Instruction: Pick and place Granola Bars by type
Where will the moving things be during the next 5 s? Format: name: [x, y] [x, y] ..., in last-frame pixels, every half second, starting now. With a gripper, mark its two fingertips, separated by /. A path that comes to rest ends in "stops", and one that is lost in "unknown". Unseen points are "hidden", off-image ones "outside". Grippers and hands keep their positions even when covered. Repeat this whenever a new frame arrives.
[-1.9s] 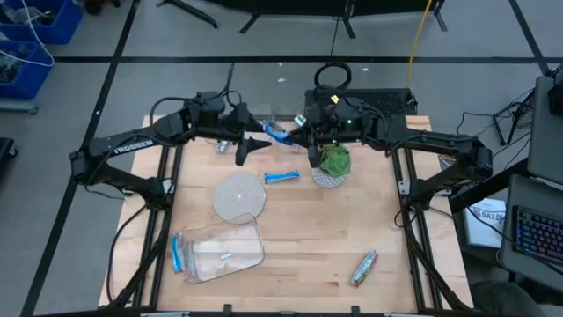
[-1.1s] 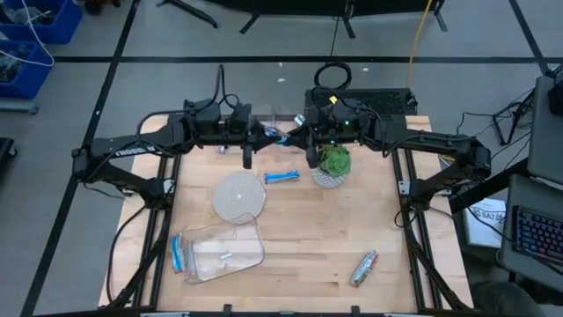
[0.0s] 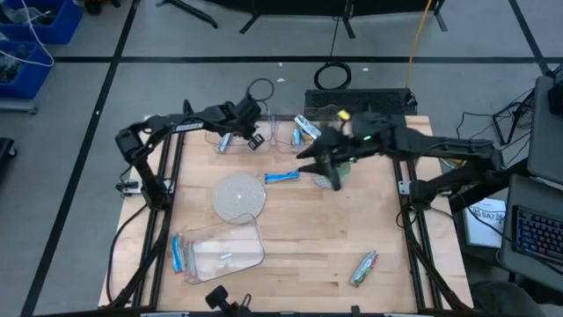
blue granola bar: [281, 177] [281, 177] [281, 177] [281, 177] [281, 177] [281, 177] [280, 168] [272, 137] [252, 122] [248, 128] [248, 135]
robot's left gripper: [251, 127]/[252, 129] [241, 122]/[250, 129] [240, 112]/[249, 121] [248, 145]/[253, 155] [268, 161]/[272, 173] [277, 172]/[279, 184] [276, 171]/[277, 172] [273, 149]/[273, 149] [239, 118]/[240, 119] [240, 133]/[245, 137] [246, 133]/[255, 143]
robot's right gripper: [299, 167]/[298, 156] [282, 184]/[283, 171] [280, 179]/[280, 167] [284, 174]/[284, 161] [325, 154]/[327, 138] [348, 144]/[353, 128] [338, 152]/[339, 136] [336, 146]/[338, 130] [336, 140]/[338, 124] [340, 175]/[338, 161] [360, 226]/[352, 213]

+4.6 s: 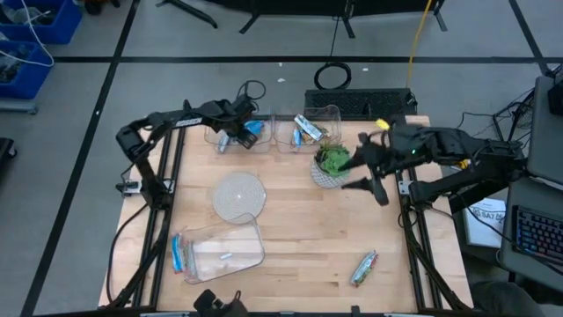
blue granola bar: [248, 130] [248, 136] [249, 142] [249, 143] [249, 143] [249, 143] [249, 143] [249, 143] hidden [249, 143] [249, 143]
teal granola bar: [364, 269] [364, 269] [364, 269] [364, 269] [361, 265] [338, 229] [311, 161] [298, 152] [292, 155] [290, 165] [264, 202]
robot's left gripper: [238, 131]/[245, 137] [248, 140]/[256, 151] [251, 176]/[253, 189] [251, 182]/[253, 194] [254, 180]/[256, 191] [257, 168]/[259, 181] [287, 159]/[288, 175] [293, 146]/[297, 161] [289, 135]/[295, 148] [292, 145]/[293, 148] [273, 177]/[273, 179]
robot's right gripper: [342, 185]/[339, 171] [364, 235]/[356, 223] [373, 258]/[366, 247] [371, 264]/[365, 253] [369, 265]/[365, 258] [336, 236]/[336, 236] [312, 165]/[312, 165] [296, 162]/[296, 162] [296, 168]/[296, 168] [299, 170]/[298, 167] [353, 167]/[346, 154]

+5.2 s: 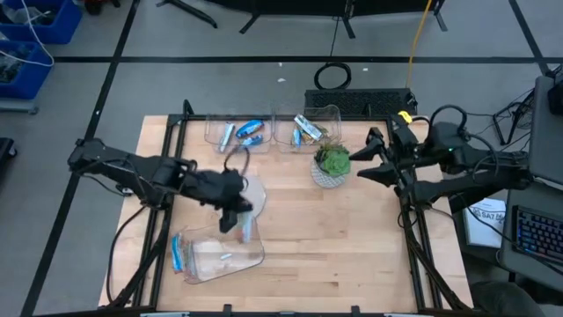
teal granola bar: [246, 224] [250, 234] [254, 244] [257, 252] [256, 255] [247, 251] stops
clear plastic container: [222, 249] [224, 250] [227, 251] [230, 251] stops
robot's left gripper: [255, 205]/[255, 207] [234, 228]/[234, 230] [254, 236]/[255, 237] [267, 243]/[267, 245] [260, 237]/[265, 244] [239, 232]/[245, 233] [189, 243]/[197, 244] [176, 218]/[184, 217] [180, 234]/[187, 232] [180, 225]/[187, 223] [180, 226]/[186, 224]
robot's right gripper: [357, 172]/[349, 159] [345, 177]/[339, 163] [348, 182]/[340, 169] [348, 181]/[340, 167] [348, 181]/[340, 168] [347, 183]/[339, 169] [346, 183]/[339, 169] [344, 184]/[337, 170] [346, 187]/[339, 173] [347, 189]/[339, 176] [351, 195]/[341, 181]

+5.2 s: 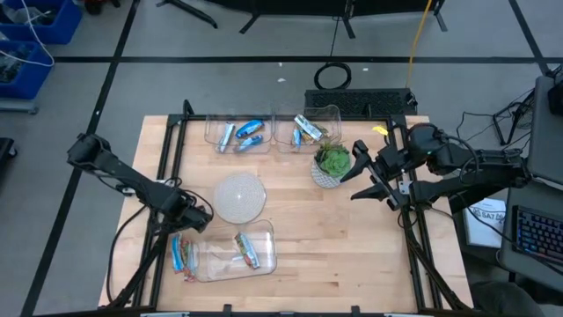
blue and teal granola bar: [177, 254] [177, 254] [177, 254] [174, 254] [182, 253] [185, 249] [203, 239] [231, 243] [244, 249] [254, 250] [260, 251]
robot's left gripper: [175, 231]/[182, 229] [171, 242]/[182, 239] [166, 243]/[178, 240] [170, 242]/[179, 239] [175, 240]/[176, 240] [183, 236]/[184, 236] [206, 223]/[207, 223] [235, 226]/[235, 226] [246, 238]/[248, 238] [239, 234]/[252, 233] [176, 227]/[194, 221]

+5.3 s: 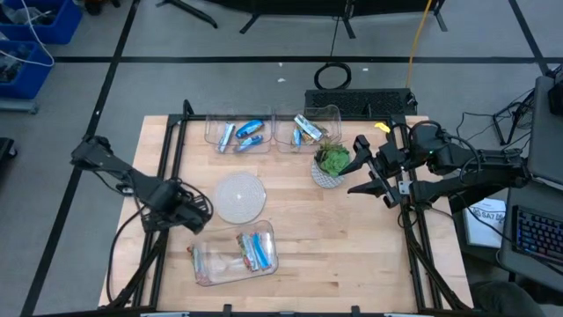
teal granola bar: [197, 264] [197, 264] [197, 264] [199, 264] [200, 264] [202, 263] [210, 265] [222, 268] [234, 271] [226, 275] [213, 265]
clear plastic container: [236, 253] [236, 253] [236, 254] [238, 257] [239, 260] [240, 262] [240, 263] [240, 263] [240, 263] [240, 263] [237, 257]
robot's left gripper: [170, 224]/[186, 218] [174, 226]/[184, 221] [180, 237]/[190, 233] [188, 247]/[198, 244] [185, 254]/[195, 251] [189, 257]/[198, 255] [192, 238]/[193, 238] [226, 203]/[227, 203] [246, 242]/[247, 241] [216, 260]/[217, 260] [206, 255]/[206, 255]

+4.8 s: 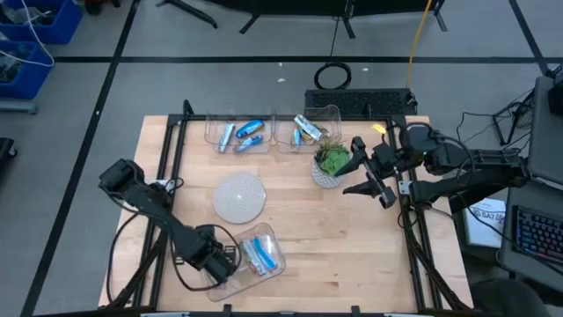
teal granola bar: [251, 258] [245, 251] [238, 244] stops
blue and teal granola bar: [263, 254] [259, 250] [251, 245] stops
teal granola bar: [216, 273] [208, 252] hidden hidden hidden hidden [216, 230] stops
clear plastic container: [239, 262] [233, 251] [225, 242] stops
robot's left gripper: [207, 259]/[208, 259] [203, 240]/[203, 240] [202, 222]/[205, 222] [206, 218]/[219, 224] [232, 222]/[239, 232] [218, 173]/[219, 194] [217, 173]/[218, 194] [222, 184]/[221, 204] [221, 183]/[220, 204] [218, 186]/[215, 206] [220, 190]/[217, 209]
robot's right gripper: [343, 191]/[335, 177] [336, 189]/[329, 175] [331, 190]/[324, 176] [332, 189]/[325, 175] [337, 182]/[329, 169] [366, 186]/[358, 172] [372, 199]/[363, 186] [367, 197]/[360, 185] [362, 204]/[356, 192] [361, 205]/[356, 193] [356, 208]/[351, 197]

